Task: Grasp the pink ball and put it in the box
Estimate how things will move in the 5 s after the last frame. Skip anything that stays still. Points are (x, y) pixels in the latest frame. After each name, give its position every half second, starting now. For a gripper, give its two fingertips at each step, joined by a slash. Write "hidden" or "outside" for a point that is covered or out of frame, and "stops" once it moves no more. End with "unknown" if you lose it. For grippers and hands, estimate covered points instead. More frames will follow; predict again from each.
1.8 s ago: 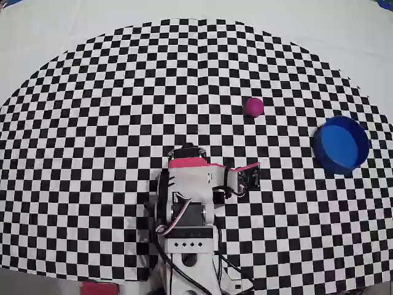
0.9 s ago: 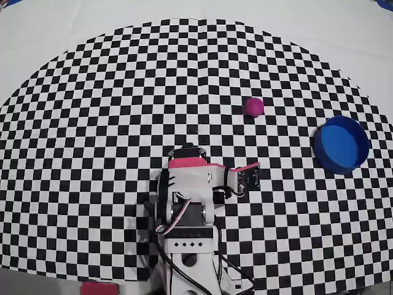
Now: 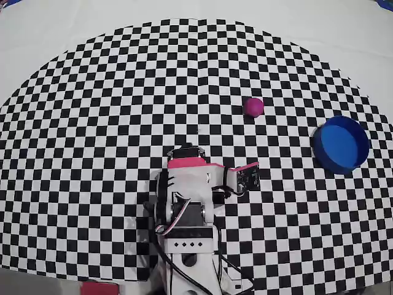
gripper: (191, 132)/(191, 131) (190, 132)/(190, 131) (190, 132)/(190, 131) (190, 132)/(190, 131) (190, 132)/(190, 131) (190, 132)/(190, 131) (190, 132)/(190, 131) (189, 92)/(189, 92) (194, 74)/(168, 70) (197, 71)/(165, 72) (208, 73)/(176, 72)

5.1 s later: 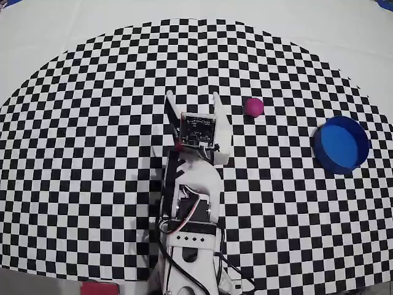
gripper: (213, 74)/(182, 73) (229, 76)/(198, 72) (244, 80)/(214, 73) (260, 84)/(230, 76) (270, 88)/(240, 78) (271, 91)/(242, 80) (272, 95)/(244, 84) (270, 101)/(243, 91) (271, 100)/(244, 90) (273, 96)/(247, 86) (274, 95)/(249, 85)

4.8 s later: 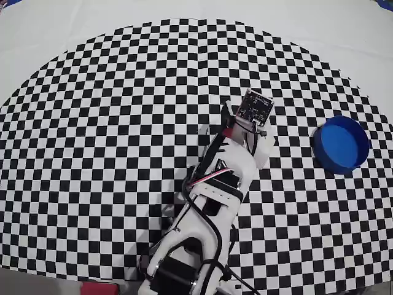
gripper: (273, 95)/(248, 85) (275, 94)/(250, 84) (278, 94)/(254, 84) (281, 97)/(257, 87) (281, 95)/(258, 85) (277, 95)/(254, 85) (279, 91)/(257, 81) (281, 90)/(259, 81) stops

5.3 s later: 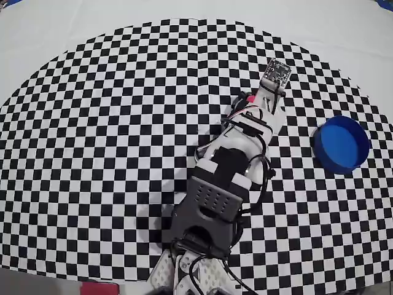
gripper: (282, 88)/(261, 79) (282, 90)/(261, 81) (281, 92)/(260, 83) (281, 89)/(260, 81) (279, 90)/(259, 81) (279, 91)/(258, 83) (279, 92)/(258, 83) (278, 93)/(264, 87) (278, 92)/(270, 88) (282, 82)/(273, 78) (288, 79)/(278, 75)

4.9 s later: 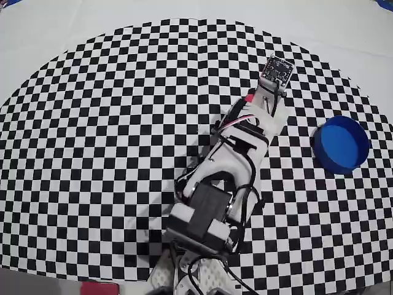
gripper: (286, 78)/(277, 74) (300, 81)/(290, 76) (324, 93)/(315, 87) (342, 108)/(333, 101) (353, 119)/(345, 112) (359, 130)/(352, 121) (360, 129)/(352, 121) (364, 126)/(357, 118) (369, 121)/(362, 113) (371, 119)/(364, 112) (372, 117)/(366, 110)

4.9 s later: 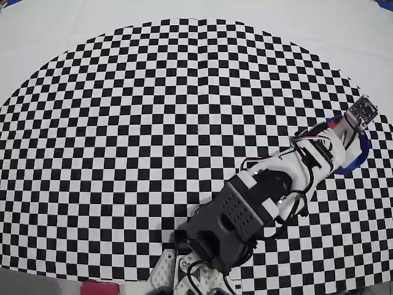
gripper: (371, 119)/(364, 112) (372, 118)/(365, 111) (370, 120)/(364, 113) (370, 120)/(364, 113) (370, 120)/(352, 101) (377, 112)/(357, 90) (375, 78)/(374, 77) (307, 67)/(307, 67) (242, 84)/(242, 83) (204, 94)/(204, 94) (197, 110)/(197, 110)

